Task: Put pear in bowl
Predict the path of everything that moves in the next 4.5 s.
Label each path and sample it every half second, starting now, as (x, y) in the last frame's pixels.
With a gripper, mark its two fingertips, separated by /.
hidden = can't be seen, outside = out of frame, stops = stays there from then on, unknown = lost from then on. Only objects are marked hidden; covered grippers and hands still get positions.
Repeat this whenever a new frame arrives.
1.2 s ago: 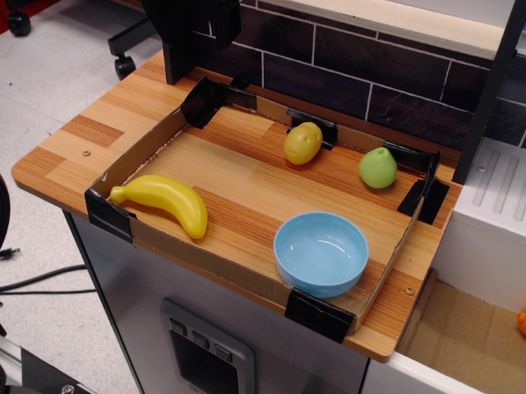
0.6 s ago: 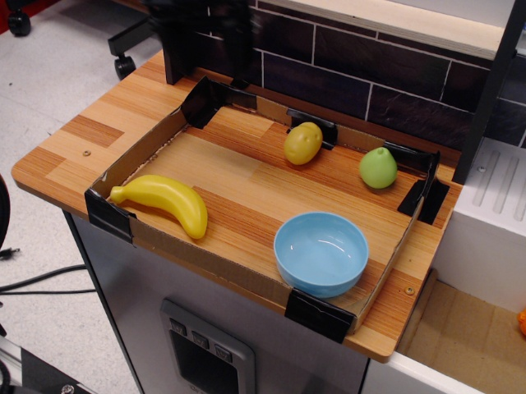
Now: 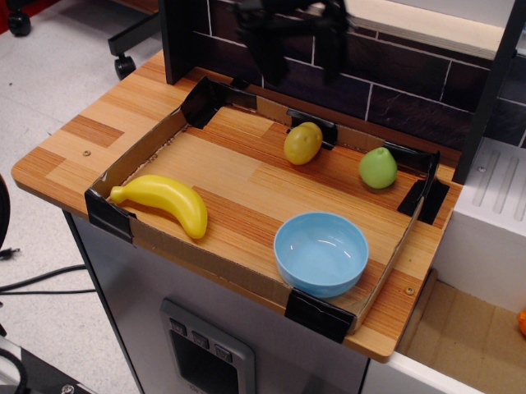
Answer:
green toy pear: (378, 168) (378, 168) (378, 168) (378, 168) (383, 169) (388, 165) (383, 155) (368, 158) (342, 202) (332, 241)
black robot gripper: (275, 84)/(331, 83) (318, 119)/(375, 120) (335, 137)/(393, 138) (346, 154)/(405, 156) (356, 171)/(409, 174) (362, 170)/(407, 174) (357, 159)/(401, 162) (340, 163)/(384, 167) (314, 204)/(356, 213) (296, 201)/(348, 216)

